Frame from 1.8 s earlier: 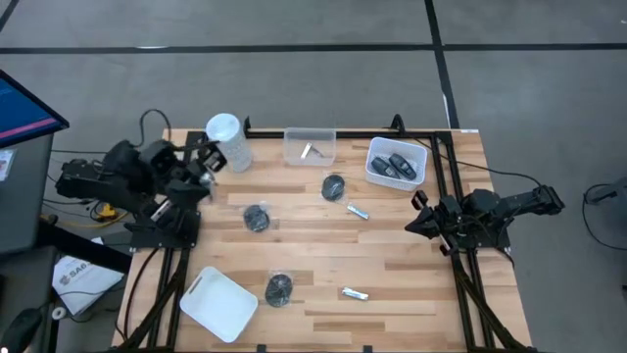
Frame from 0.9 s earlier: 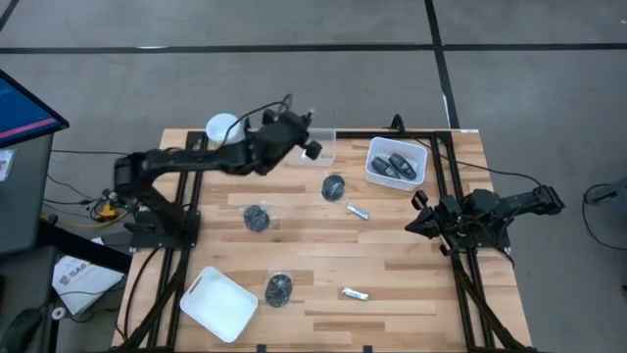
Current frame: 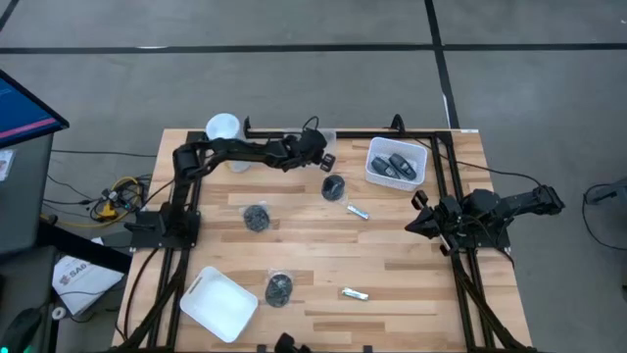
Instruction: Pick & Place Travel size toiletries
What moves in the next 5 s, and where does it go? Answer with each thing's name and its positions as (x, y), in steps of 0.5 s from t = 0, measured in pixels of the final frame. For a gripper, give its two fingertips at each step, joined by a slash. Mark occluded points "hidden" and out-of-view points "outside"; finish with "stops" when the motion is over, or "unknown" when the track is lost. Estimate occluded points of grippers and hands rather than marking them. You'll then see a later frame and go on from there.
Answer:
small toothpaste tube: (358, 212) (358, 212) (358, 212) (358, 212) (358, 212) (358, 212) hidden hidden hidden hidden (338, 185)
robot's left gripper: (317, 149)/(319, 150) (318, 149)/(324, 152) (326, 137)/(336, 144) (278, 129)/(279, 141) (245, 166)/(245, 168) (243, 179)/(243, 179) (243, 182)/(242, 182) (242, 181)/(242, 182) (242, 181)/(241, 182) (241, 181)/(241, 181) (265, 174)/(265, 181)
robot's right gripper: (405, 228)/(405, 228) (405, 228)/(405, 228) (405, 228)/(405, 228) (444, 194)/(444, 194) (476, 151)/(475, 150) (417, 138)/(418, 137) (378, 188)/(385, 177) (359, 215)/(366, 201) (359, 220)/(364, 210) (358, 214)/(359, 212) (339, 189)/(340, 187)

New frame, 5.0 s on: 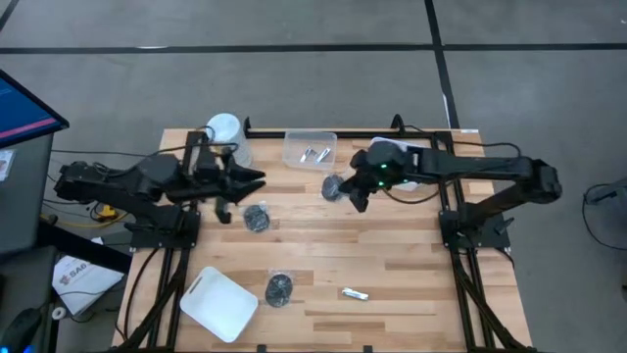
small toothpaste tube: (338, 185) (327, 181) (326, 181) (326, 183) (326, 183) (325, 182) (326, 182) (326, 183) (326, 181) (316, 144) hidden
robot's left gripper: (265, 174)/(265, 181) (309, 172)/(309, 190) (323, 176)/(322, 193) (320, 170)/(319, 187) (323, 171)/(322, 187) (330, 175)/(328, 191) (330, 177)/(328, 188) (329, 181)/(329, 184) (327, 180)/(327, 182) (314, 140)/(316, 142) (308, 131)/(310, 132)
robot's right gripper: (339, 189)/(340, 187) (329, 189)/(329, 187) (326, 192)/(327, 189) (326, 194)/(326, 191) (325, 191)/(325, 189) (324, 192)/(324, 189) (324, 192)/(324, 189) (324, 193)/(324, 191) (327, 194)/(327, 184) (374, 199)/(370, 184) (410, 199)/(409, 195)

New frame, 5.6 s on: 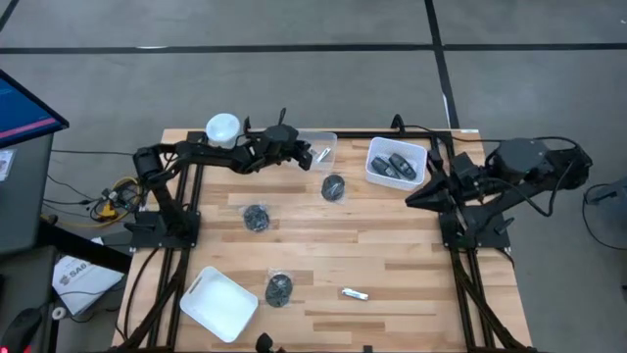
small toothpaste tube: (356, 294) (356, 294) (356, 294) hidden hidden hidden hidden (336, 242) (331, 201) (329, 197) (325, 200)
robot's left gripper: (306, 142)/(310, 145) (306, 138)/(316, 145) (280, 132)/(285, 146) (252, 149)/(250, 169) (251, 155)/(248, 176) (251, 155)/(248, 175) (251, 155)/(248, 175) (271, 175)/(266, 197) (308, 184)/(304, 208) (323, 182)/(318, 204) (334, 185)/(328, 207)
robot's right gripper: (407, 203)/(406, 201) (395, 205)/(394, 195) (357, 251)/(359, 233) (354, 294)/(355, 276) (358, 303)/(362, 286) (362, 293)/(363, 289) (357, 292)/(358, 288) (339, 251)/(340, 247) (331, 209)/(332, 206) (330, 205)/(331, 202) (325, 209)/(326, 206)

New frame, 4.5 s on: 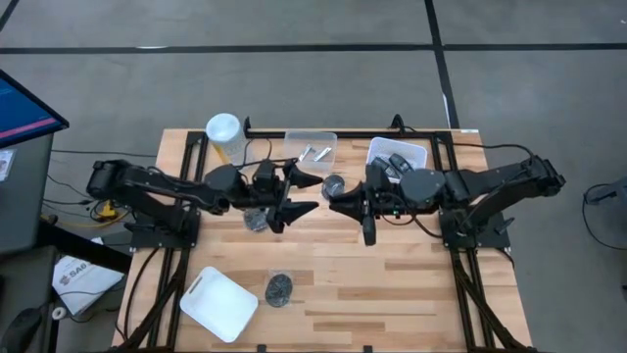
small toothpaste tube: (329, 197) (325, 200) (323, 200) (322, 197) (324, 188) (323, 165) (313, 135) hidden hidden hidden hidden
robot's left gripper: (323, 182)/(318, 204) (334, 185)/(328, 207) (332, 188)/(329, 201) (331, 191)/(331, 195) (332, 188)/(331, 191) (327, 166)/(327, 168) (307, 127)/(309, 128) (311, 140)/(312, 142) (307, 145)/(309, 146) (304, 143)/(311, 147) (307, 131)/(316, 137)
robot's right gripper: (330, 205)/(331, 202) (325, 209)/(326, 206) (323, 209)/(323, 206) (322, 204)/(322, 200) (320, 200)/(322, 191) (350, 195)/(351, 183) (382, 202)/(380, 193) (380, 209)/(379, 205) (380, 208)/(379, 206) (380, 211)/(379, 206) (467, 176)/(467, 176)

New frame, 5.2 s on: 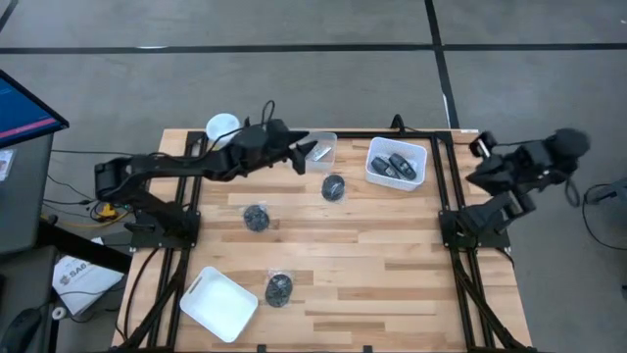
wrapped round black soap: (333, 187) (333, 187) (333, 187) (333, 187) (333, 187) (332, 185) (332, 186) (332, 193) (316, 216) (279, 260) (236, 295)
robot's left gripper: (309, 133)/(317, 141) (320, 157)/(327, 168) (336, 190)/(343, 203) (337, 185)/(346, 197) (333, 190)/(341, 201) (331, 193)/(334, 197) (334, 199)/(334, 199) (335, 193)/(335, 193) (312, 214)/(312, 214) (272, 265)/(272, 265) (225, 297)/(225, 297)
robot's right gripper: (470, 181)/(470, 180) (449, 202)/(449, 202) (423, 233)/(423, 233) (420, 235)/(420, 235) (418, 236)/(418, 236) (419, 236)/(419, 236) (418, 237)/(418, 237) (418, 236)/(418, 236) (403, 242)/(403, 242) stops

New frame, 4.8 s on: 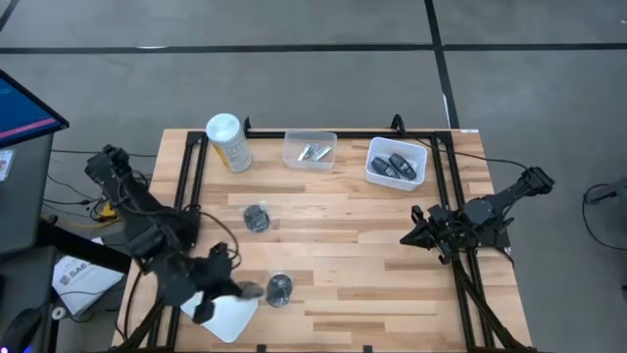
wrapped round black soap: (249, 290) (218, 302) (213, 301) (217, 299) stops
wrapped round black soap: (257, 218) (257, 218) (257, 218) (257, 218) (257, 218) (257, 218) (257, 218) (258, 220) (259, 220) (261, 218) (265, 236)
robot's left gripper: (241, 292)/(241, 292) (211, 304)/(211, 304) (210, 300)/(210, 300) (218, 305)/(218, 315) (264, 223)/(270, 232) (244, 197)/(257, 201) (239, 204)/(254, 206) (243, 213)/(258, 212) (246, 212)/(253, 212) (253, 210)/(253, 210) (267, 218)/(267, 218)

